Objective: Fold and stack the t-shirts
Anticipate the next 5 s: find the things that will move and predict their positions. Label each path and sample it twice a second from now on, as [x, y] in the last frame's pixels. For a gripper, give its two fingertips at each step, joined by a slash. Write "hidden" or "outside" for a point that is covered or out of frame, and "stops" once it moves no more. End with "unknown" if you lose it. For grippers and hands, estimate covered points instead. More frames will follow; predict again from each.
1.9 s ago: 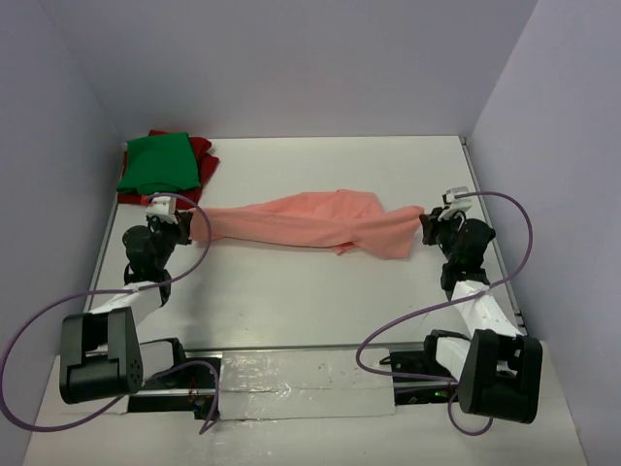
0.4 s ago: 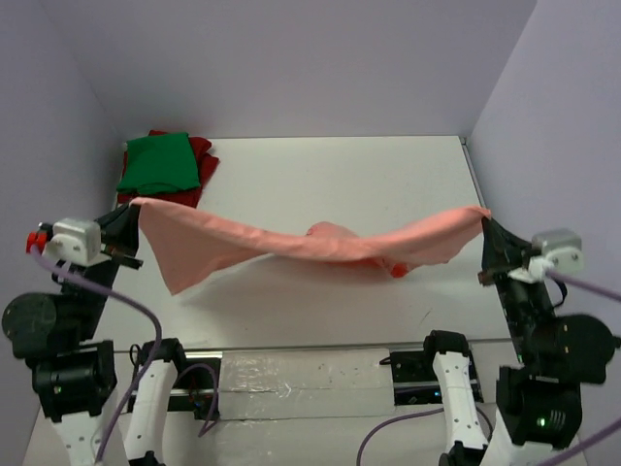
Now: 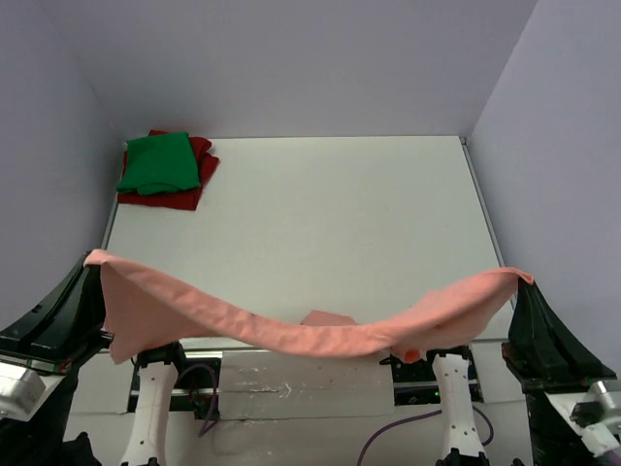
pink t-shirt: [296, 316] [304, 266] [329, 230] [328, 228] [325, 199] [298, 139] [323, 165] [365, 138] [346, 130] [310, 151] [310, 226]
left gripper: [88, 253]/[97, 260] [160, 177]/[164, 181] [210, 161]/[212, 165] [211, 163]/[213, 167] [197, 111]/[199, 115] [144, 68]/[149, 72] [215, 86]/[218, 90] [211, 54]/[214, 58] [153, 52]/[159, 56] [70, 84]/[80, 88] [16, 107]/[23, 113]
right gripper: [530, 278]/[521, 280] [476, 168]/[472, 171] [431, 132]/[428, 136] [418, 129]/[415, 133] [433, 81]/[431, 85] [444, 29]/[439, 33] [461, 43]/[457, 47] [545, 42]/[539, 46] [567, 48]/[561, 51] [578, 87]/[569, 90] [603, 122]/[594, 126]

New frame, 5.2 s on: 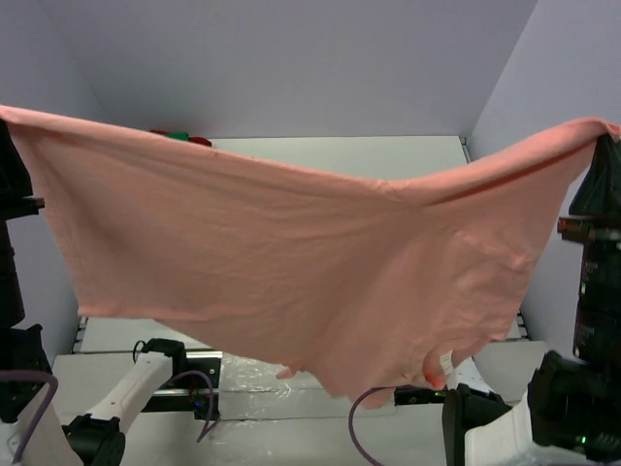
pink t-shirt: [310, 250] [320, 202] [333, 167] [329, 164] [346, 156] [327, 206] [292, 201] [288, 196] [298, 195] [301, 182] [304, 171]
left gripper: [0, 115]/[5, 120] [157, 97]/[163, 101] [184, 105]/[189, 109] [190, 112]/[195, 115] [175, 93]/[182, 97] [162, 102]/[168, 105] [169, 113]/[174, 116] [191, 131]/[195, 134] [200, 132]/[204, 135] [191, 112]/[195, 115] [132, 109]/[139, 113]
right gripper: [611, 133]/[602, 137] [533, 82]/[527, 87] [481, 90]/[477, 93] [469, 86]/[465, 90] [520, 40]/[514, 44] [445, 44]/[441, 48] [394, 83]/[391, 87] [377, 113]/[374, 117] [380, 116]/[377, 120] [397, 103]/[394, 107] [492, 99]/[487, 103]

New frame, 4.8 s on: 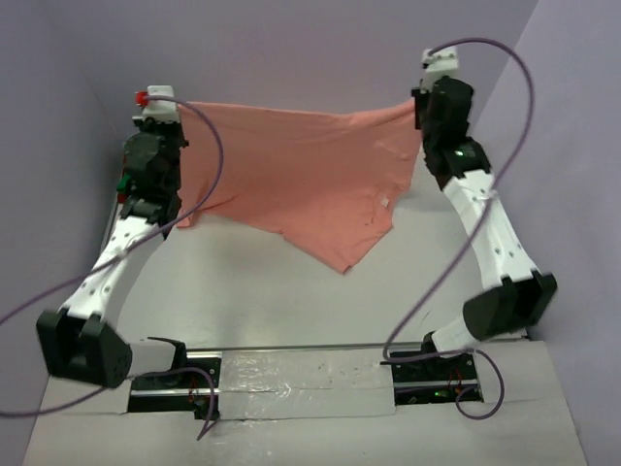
pink t-shirt: [299, 173] [308, 169] [341, 236] [338, 257] [330, 231] [321, 233] [320, 237] [320, 232] [318, 206] [316, 187] [316, 191]
left gripper: [176, 105]/[180, 108] [86, 113]/[97, 117] [49, 139]/[63, 149] [64, 131]/[78, 142] [112, 131]/[123, 138] [159, 150]/[166, 155] [204, 157]/[208, 161] [234, 148]/[238, 151] [232, 118]/[237, 119] [214, 96]/[235, 101] [192, 107]/[243, 120]
right gripper: [417, 95]/[414, 99] [569, 104]/[561, 108] [619, 166]/[619, 170] [619, 154]/[619, 159] [599, 141]/[591, 144] [512, 145]/[508, 149] [443, 151]/[440, 155] [409, 142]/[406, 146] [400, 118]/[396, 121] [407, 94]/[387, 97] [419, 91]/[370, 98]

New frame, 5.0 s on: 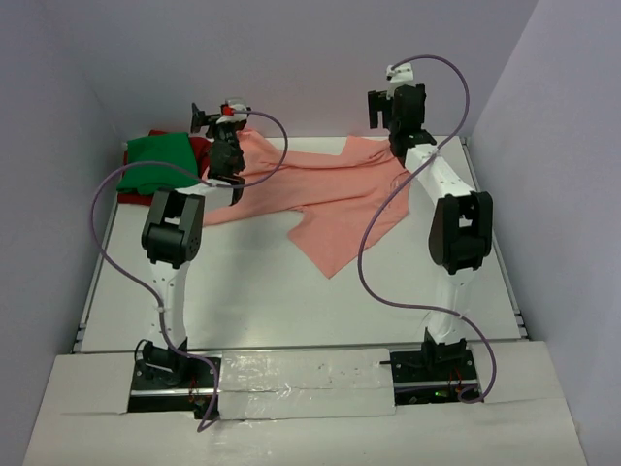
pink t-shirt: [316, 191] [316, 191] [316, 191] [316, 191] [316, 191] [316, 192] [319, 199] [327, 211] [336, 220] [344, 227] [347, 231]
left gripper: [193, 104]/[244, 117] [181, 133]/[234, 143] [170, 163]/[224, 169] [163, 175]/[218, 179] [159, 174]/[215, 178] [157, 173]/[213, 178] [161, 170]/[217, 179] [179, 176]/[226, 191] [194, 185]/[233, 205] [199, 188]/[237, 209] [202, 190]/[240, 211]
right gripper: [421, 85]/[372, 92] [396, 148]/[358, 159] [370, 211]/[344, 225] [352, 254]/[335, 268] [338, 271]/[328, 281] [343, 279]/[338, 285] [380, 291]/[376, 296] [421, 299]/[417, 303] [446, 301]/[442, 305] [459, 310]/[455, 313] [462, 312]/[458, 319]

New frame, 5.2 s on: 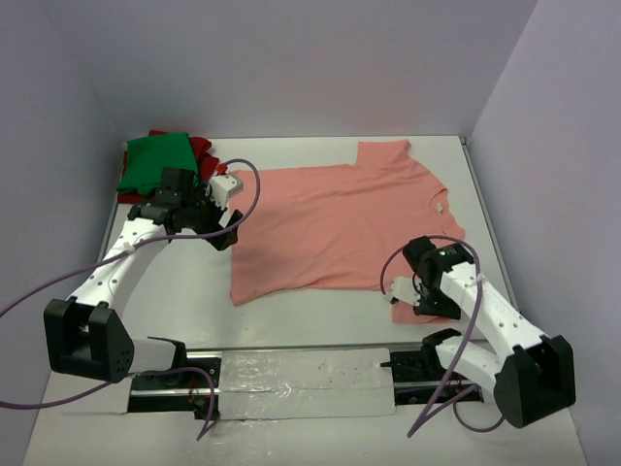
left gripper: [203, 190]/[241, 212] [202, 189]/[240, 211] [221, 213]/[240, 217] [233, 218]/[239, 219] [235, 219]/[238, 220] [234, 213]/[237, 214] [233, 202]/[236, 203] [232, 191]/[235, 191] [231, 179]/[235, 180] [230, 168]/[234, 168] [229, 157]/[233, 157]
right gripper: [461, 310]/[456, 318] [449, 267]/[433, 284] [426, 244]/[407, 263] [424, 243]/[404, 261] [423, 242]/[403, 260] [423, 242]/[402, 260] [420, 237]/[400, 255] [416, 230]/[395, 245] [413, 222]/[391, 235] [409, 214]/[387, 225] [406, 206]/[383, 215]

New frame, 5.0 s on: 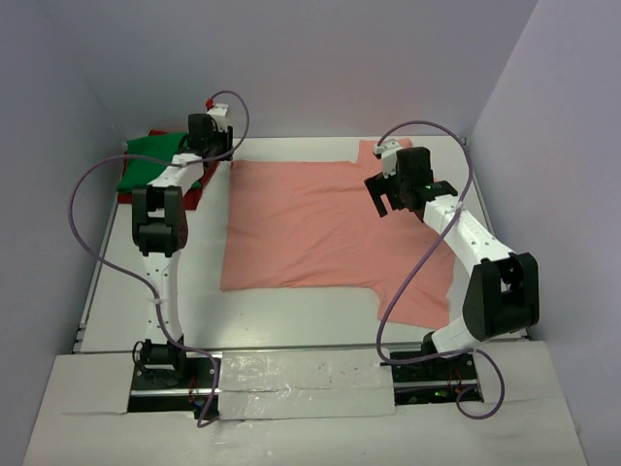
right gripper: [406, 206]/[383, 216] [407, 200]/[385, 207] [408, 195]/[387, 199] [409, 189]/[388, 191] [410, 183]/[390, 182] [411, 178]/[392, 174] [412, 172]/[393, 166] [413, 166]/[395, 157] [414, 161]/[397, 149] [413, 155]/[399, 144] [410, 151]/[402, 144]

